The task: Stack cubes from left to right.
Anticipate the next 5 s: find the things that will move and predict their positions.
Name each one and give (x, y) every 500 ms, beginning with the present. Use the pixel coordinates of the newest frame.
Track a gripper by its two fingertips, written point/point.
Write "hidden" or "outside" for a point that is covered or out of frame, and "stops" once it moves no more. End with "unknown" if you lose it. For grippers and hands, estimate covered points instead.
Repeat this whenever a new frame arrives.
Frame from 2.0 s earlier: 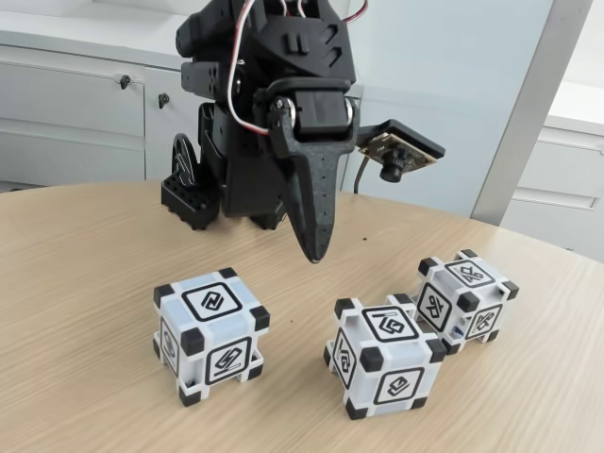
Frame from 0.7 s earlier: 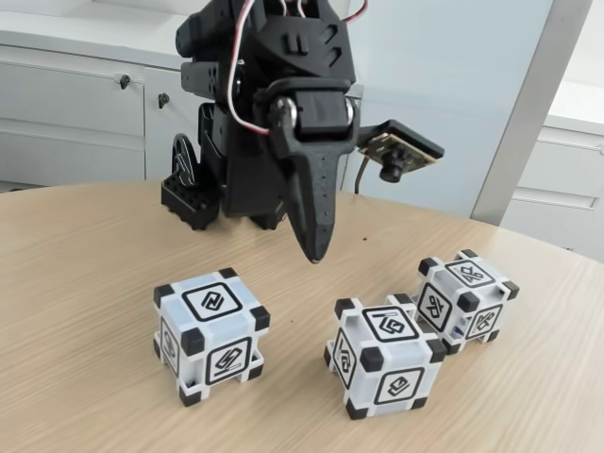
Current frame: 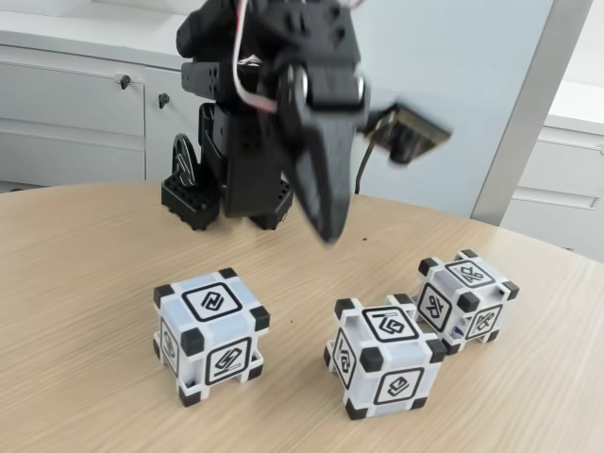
white cube with black corners: (466, 301) (466, 301) (466, 301) (466, 301) (466, 301) (466, 301) (465, 302) (460, 303) (453, 301) (491, 274) (475, 213)
black robot gripper: (327, 240)/(331, 242) (404, 213)/(455, 200) (482, 186)/(579, 158) (496, 190)/(601, 157) (463, 239)/(569, 218) (435, 272)/(529, 253) (416, 293)/(503, 274) (414, 304)/(495, 286) (406, 306)/(484, 293) (435, 276)/(533, 270) (409, 203)/(547, 233)

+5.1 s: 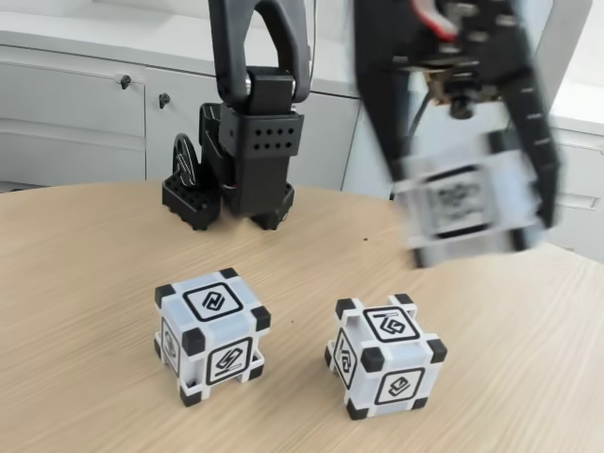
white cube with black corners: (469, 200) (361, 237) (253, 273) (237, 233) (243, 184) (240, 192) (238, 218) (225, 243) (212, 268) stops
black robot gripper: (400, 187)/(547, 226) (316, 220)/(420, 260) (233, 254)/(292, 294) (221, 220)/(272, 251) (224, 175)/(282, 197) (220, 182)/(280, 207) (219, 205)/(276, 232) (207, 220)/(268, 249) (195, 235)/(260, 265) (198, 234)/(268, 260) (245, 218)/(369, 172)

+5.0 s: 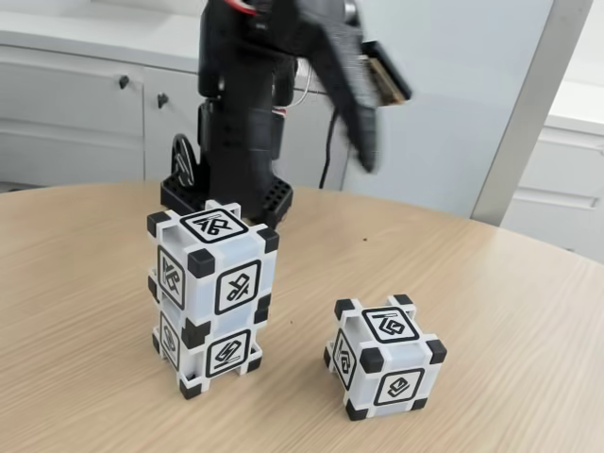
white cube with black corners: (384, 356) (384, 356) (384, 356) (385, 357) (387, 361) (387, 361) (387, 361) (385, 359) (381, 351) stops
black robot gripper: (245, 218)/(369, 172) (354, 193)/(460, 185) (384, 265)/(480, 297) (360, 295)/(437, 352) (341, 318)/(416, 376) (343, 320)/(421, 381) (344, 321)/(426, 386) (346, 317)/(424, 382) (348, 306)/(413, 365) (350, 295)/(403, 348) (352, 284)/(400, 335)

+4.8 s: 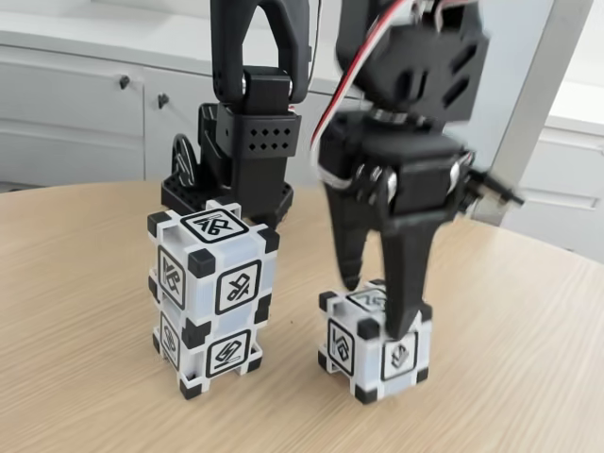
white cube with black corners: (375, 340) (386, 360) (386, 360) (386, 360) (384, 355) (405, 296) (432, 223) (475, 117) (394, 52) (287, 76) (245, 123)
black robot gripper: (351, 289)/(396, 338) (354, 277)/(405, 330) (353, 279)/(450, 350) (349, 317)/(424, 392) (349, 333)/(406, 401) (358, 272)/(431, 335) (374, 193)/(468, 252) (401, 101)/(527, 113) (334, 40)/(427, 37) (255, 62)/(295, 68) (222, 109)/(244, 128)

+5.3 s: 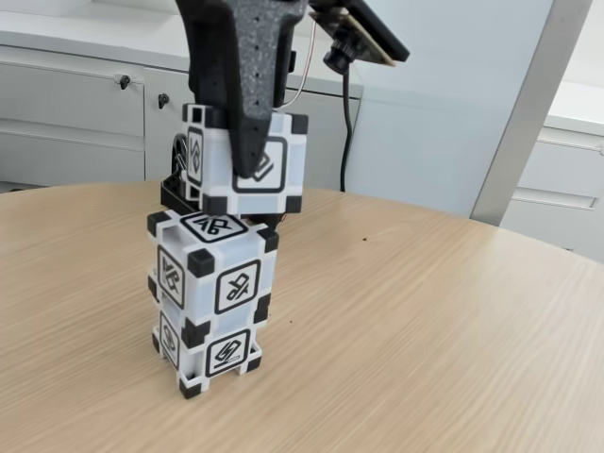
white cube with black corners: (245, 160) (237, 161) (228, 161) (222, 176) stops
black robot gripper: (222, 146)/(246, 176) (213, 147)/(236, 177) (204, 147)/(225, 178) (203, 149)/(231, 178) (204, 143)/(236, 166) (241, 110)/(260, 122) (295, 79)/(302, 80) (360, 84)/(369, 78) (376, 94)/(384, 87) (371, 126)/(378, 121) (354, 234)/(360, 231)

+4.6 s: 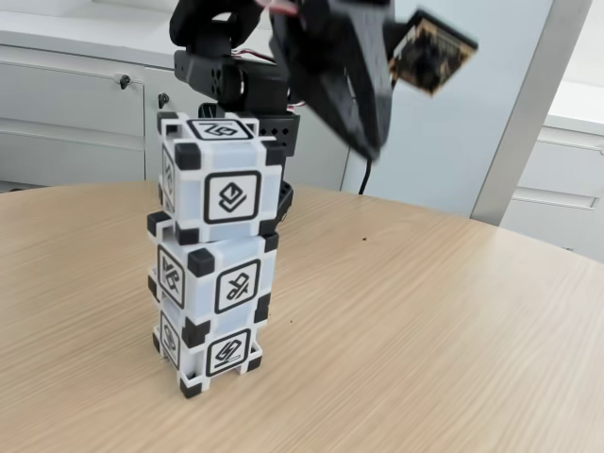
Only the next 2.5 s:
black robot gripper: (371, 159)/(377, 155) (349, 253)/(356, 250) (338, 258)/(344, 257) (329, 266)/(334, 266) (325, 274)/(329, 274) (325, 274)/(329, 274)

